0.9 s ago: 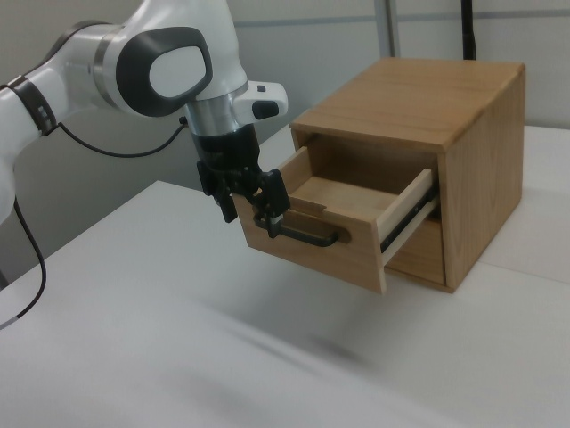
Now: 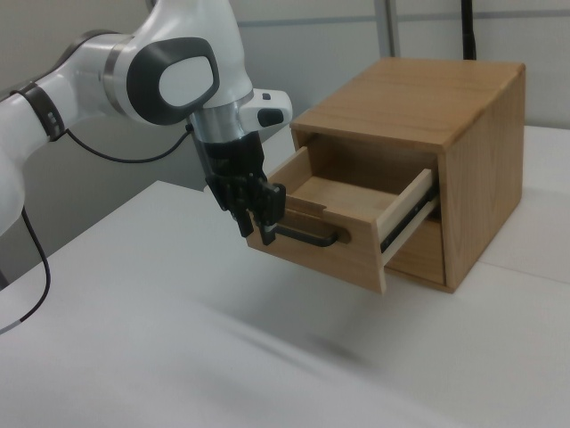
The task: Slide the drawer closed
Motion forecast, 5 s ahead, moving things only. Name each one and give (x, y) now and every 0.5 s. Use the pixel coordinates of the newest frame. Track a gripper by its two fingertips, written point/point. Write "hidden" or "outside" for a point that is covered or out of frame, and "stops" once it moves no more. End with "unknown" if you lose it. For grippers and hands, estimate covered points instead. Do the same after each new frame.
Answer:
wooden drawer with black handle: (337, 214) (337, 214) (343, 208) (354, 198) (367, 182) (380, 167) (394, 152) stops
gripper: (271, 241)/(250, 234) (262, 251)/(262, 251) (293, 256)/(293, 256) (315, 239)/(315, 239) (337, 225)/(337, 225) (353, 202)/(352, 202) (363, 186)/(362, 186) (366, 182)/(366, 181) (358, 210)/(358, 210) (304, 223)/(303, 223) (297, 224)/(277, 218)

